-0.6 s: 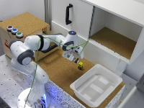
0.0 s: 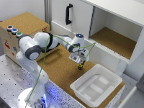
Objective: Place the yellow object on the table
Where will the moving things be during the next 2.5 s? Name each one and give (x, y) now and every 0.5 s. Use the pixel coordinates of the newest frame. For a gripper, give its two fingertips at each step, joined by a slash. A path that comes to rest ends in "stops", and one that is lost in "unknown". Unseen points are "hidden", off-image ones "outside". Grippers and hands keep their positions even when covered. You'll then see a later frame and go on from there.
yellow block: (81, 64) (81, 64) (81, 64) (80, 62) (75, 58) (72, 55)
gripper: (83, 62)/(76, 59) (85, 64)/(78, 60) (84, 64)/(78, 62) (83, 61)/(80, 60) (78, 55)/(76, 54) (71, 54)/(69, 53)

